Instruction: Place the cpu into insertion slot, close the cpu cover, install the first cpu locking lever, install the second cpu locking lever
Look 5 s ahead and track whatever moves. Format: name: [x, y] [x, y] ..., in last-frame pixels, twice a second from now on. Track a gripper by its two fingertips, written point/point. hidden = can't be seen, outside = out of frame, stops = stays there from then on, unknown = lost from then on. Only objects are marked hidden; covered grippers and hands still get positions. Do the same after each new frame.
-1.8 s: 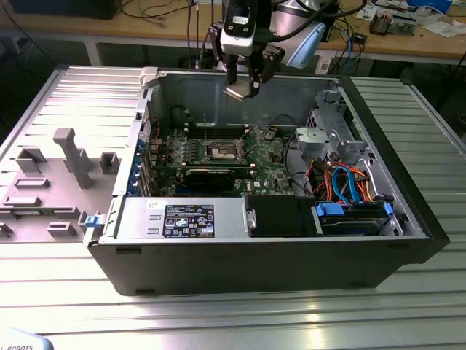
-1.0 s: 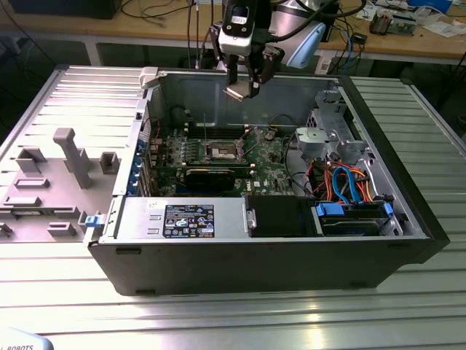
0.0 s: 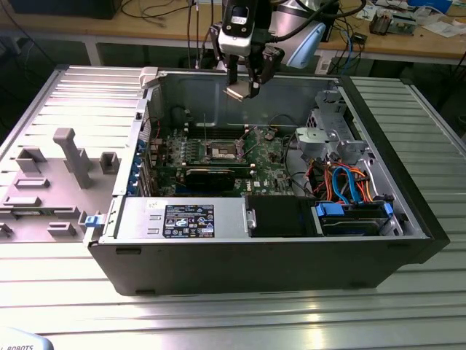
square silver CPU chip: [240, 90] [240, 91] [240, 92] [240, 94] [240, 95] [240, 97] [239, 98] [238, 100] [236, 103] [235, 105] [234, 106]
gripper: [251, 95]/[233, 85] [251, 96]/[234, 85] [251, 98]/[235, 86] [250, 100]/[236, 88] [249, 102]/[237, 89] [249, 103]/[237, 90] [248, 104]/[237, 91] [247, 105]/[236, 92] [244, 110]/[235, 96] [242, 113]/[234, 99] [241, 113]/[234, 100]

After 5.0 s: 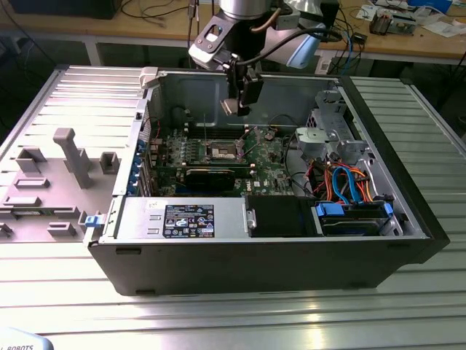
square silver CPU chip: [234, 106] [234, 106] [234, 107] [234, 108] [233, 110] [232, 111] [232, 111] [232, 114] [232, 117] [232, 120] [232, 121]
gripper: [241, 113]/[234, 100] [241, 114]/[234, 100] [241, 114]/[234, 100] [240, 116]/[234, 101] [238, 118]/[233, 104] [237, 118]/[233, 104] [237, 119]/[233, 104] [237, 119]/[233, 104] [235, 125]/[233, 111] [234, 129]/[232, 114] [234, 129]/[232, 114]

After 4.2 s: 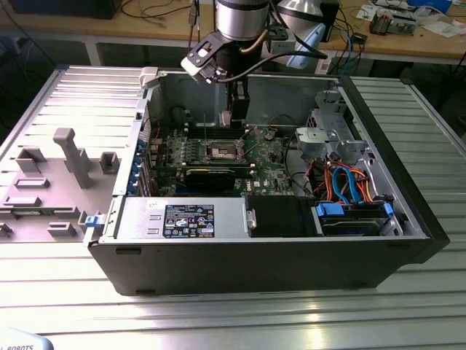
square silver CPU chip: [232, 119] [232, 120] [231, 122] [231, 123] [230, 125] [228, 128] [227, 131] [227, 135] [225, 140] [224, 144] [224, 148]
gripper: [235, 127]/[233, 113] [234, 129]/[232, 114] [234, 129]/[232, 114] [234, 129]/[232, 115] [233, 132]/[232, 118] [230, 136]/[228, 122] [229, 138]/[228, 124] [229, 141]/[227, 127] [227, 146]/[225, 132] [226, 150]/[225, 136] [225, 154]/[224, 141]

